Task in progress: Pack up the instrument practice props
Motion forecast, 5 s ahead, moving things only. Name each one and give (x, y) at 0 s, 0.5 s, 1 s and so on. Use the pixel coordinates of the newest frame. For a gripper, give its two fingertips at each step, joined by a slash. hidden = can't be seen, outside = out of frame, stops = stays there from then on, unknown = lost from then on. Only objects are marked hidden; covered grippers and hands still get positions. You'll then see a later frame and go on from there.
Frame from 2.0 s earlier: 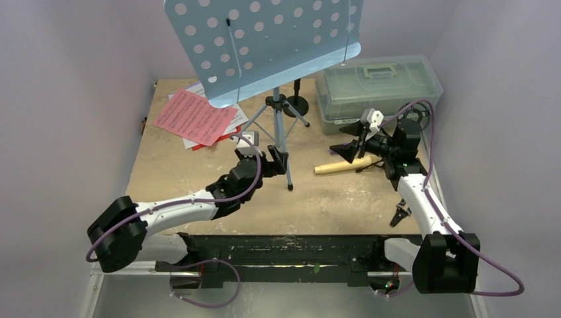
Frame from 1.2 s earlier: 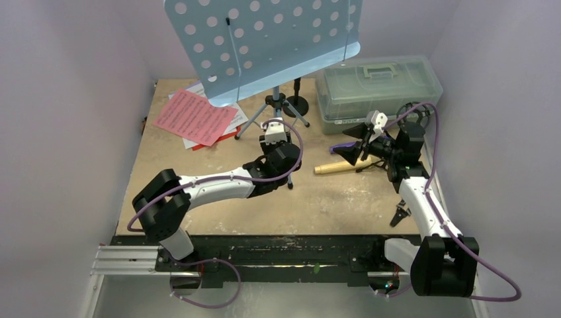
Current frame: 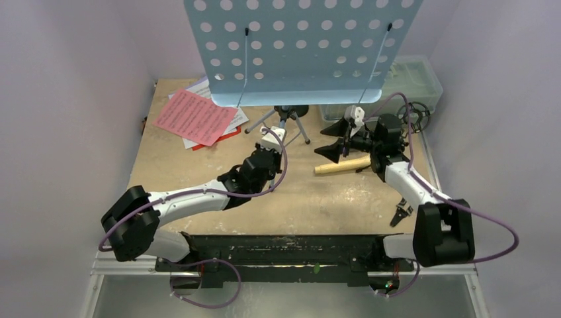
light blue perforated music stand: (295, 65) (274, 64) (267, 64) (268, 64) (276, 62) (278, 68) (271, 76) (266, 76) (259, 77) (252, 78) (240, 74)
robot's left gripper: (278, 147)/(281, 148) (274, 144)/(276, 145) (275, 145)/(277, 146) (273, 145)/(276, 146) (276, 147)/(279, 148) (278, 144)/(285, 147) (266, 135)/(282, 144) (259, 127)/(279, 138) (257, 113)/(278, 122) (267, 105)/(276, 108) (272, 102)/(277, 103)
robot's right gripper: (315, 149)/(321, 132) (302, 131)/(308, 113) (286, 125)/(288, 113) (283, 119)/(283, 118) (286, 125)/(287, 123) (288, 131)/(289, 130) (287, 135)/(287, 134) (287, 137)/(287, 136) (287, 136)/(287, 135) (287, 137)/(287, 135) (288, 142)/(289, 128)

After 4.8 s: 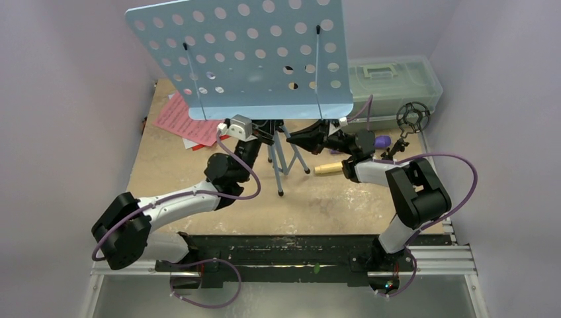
light blue perforated music stand: (249, 77) (227, 69) (212, 67) (196, 80) (206, 93) (212, 109) (218, 125) (222, 131) stops
robot's left gripper: (271, 104)/(275, 105) (259, 95)/(264, 95) (249, 93)/(253, 92) (229, 101)/(232, 98) (229, 117)/(232, 114) (231, 128)/(234, 125) (235, 141)/(237, 138) (237, 143)/(239, 140) (232, 134)/(243, 117) (232, 133)/(249, 125) (223, 119)/(244, 119)
robot's right gripper: (287, 137)/(287, 135) (295, 147)/(295, 122) (313, 148)/(318, 124) (325, 145)/(333, 123) (327, 144)/(336, 123) (330, 143)/(339, 122) (331, 144)/(340, 123) (331, 144)/(340, 123) (333, 145)/(343, 125) (344, 146)/(354, 123) (362, 133)/(389, 111)

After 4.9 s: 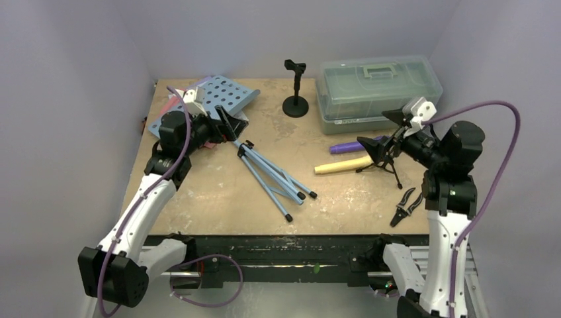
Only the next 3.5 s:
robot's left gripper: (226, 123)/(246, 122) (210, 116)/(234, 116) (206, 116)/(231, 117) (209, 119)/(233, 121) (211, 121)/(235, 123) (214, 123)/(238, 125) stops
robot's right gripper: (359, 135)/(383, 112) (374, 131)/(407, 113) (379, 130)/(414, 116) (380, 133)/(416, 120) stops

